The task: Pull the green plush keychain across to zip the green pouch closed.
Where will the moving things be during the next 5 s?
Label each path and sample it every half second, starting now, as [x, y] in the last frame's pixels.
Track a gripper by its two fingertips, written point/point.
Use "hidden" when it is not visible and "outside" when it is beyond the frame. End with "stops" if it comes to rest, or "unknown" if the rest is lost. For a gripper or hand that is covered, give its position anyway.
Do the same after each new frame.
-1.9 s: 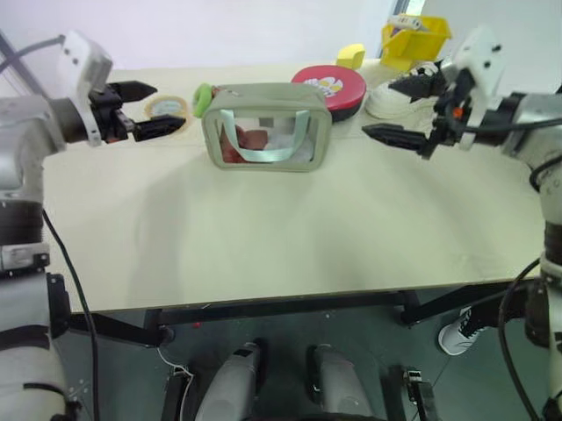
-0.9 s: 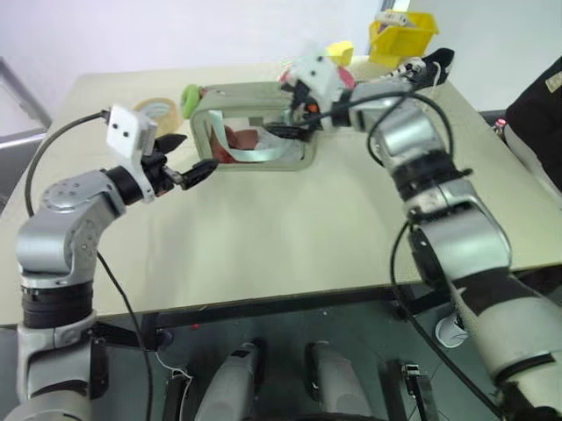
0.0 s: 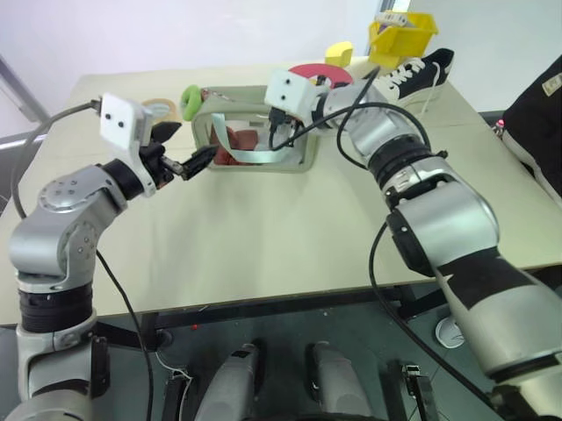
green pouch with clear window: [255, 129] [254, 128] [256, 128] [269, 135] [281, 149] [281, 154] [278, 153] [280, 149] [282, 162] [286, 168] [290, 169]
green plush keychain: [192, 102] [191, 101] [193, 102] [203, 108] [210, 130] [209, 139] [208, 135] [210, 124] [211, 140] [214, 147] [216, 147]
left gripper: [182, 124]/[219, 147] [186, 119]/[221, 143] [185, 115]/[220, 140] [172, 110]/[205, 138] [162, 114]/[193, 146] [175, 131]/[203, 161] [180, 125]/[207, 157] [180, 124]/[208, 156] [178, 125]/[206, 156] [179, 123]/[207, 156] [188, 139]/[213, 170]
right gripper: [268, 110]/[265, 122] [274, 108]/[270, 124] [284, 111]/[280, 128] [302, 112]/[299, 125] [320, 129]/[315, 141] [318, 137]/[314, 158] [307, 121]/[301, 157] [307, 118]/[298, 144] [312, 144]/[303, 159] [316, 147]/[311, 182] [342, 148]/[336, 180]

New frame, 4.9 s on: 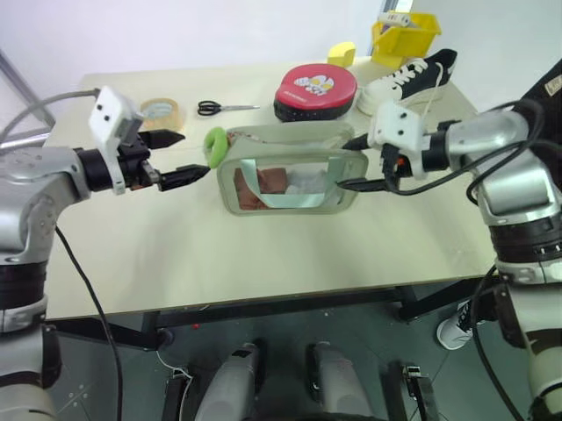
green plush keychain: [216, 147] [214, 147] [214, 144] [214, 143] [214, 141] [241, 134] [256, 129] [257, 128] stops
left gripper: [185, 137]/[211, 168] [201, 147]/[223, 178] [217, 157]/[220, 161] [216, 151]/[218, 155] [215, 145]/[217, 148] [240, 141]/[243, 146] [243, 143]/[249, 152] [226, 149]/[237, 164] [227, 162]/[230, 168] stops
right gripper: [342, 147]/[336, 184] [344, 152]/[336, 163] [340, 153]/[333, 164] [340, 153]/[333, 164] [341, 153]/[334, 164] [340, 153]/[333, 164] [339, 153]/[332, 164] [338, 153]/[332, 164] [337, 153]/[331, 164] [305, 139]/[299, 151] [274, 124]/[267, 138]

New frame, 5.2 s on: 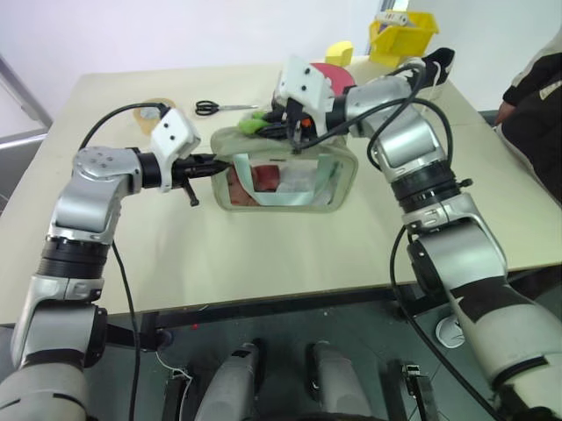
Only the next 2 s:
green plush keychain: [256, 124] [331, 64] [374, 149] [364, 167] [362, 182]
left gripper: [227, 161]/[230, 166] [230, 161]/[233, 166] [232, 162]/[234, 167] [223, 151]/[235, 169] [208, 128]/[230, 161]
right gripper: [261, 118]/[255, 132] [336, 60]/[332, 71] [370, 153]/[364, 163] [381, 148]/[365, 164] [421, 107]/[389, 142]

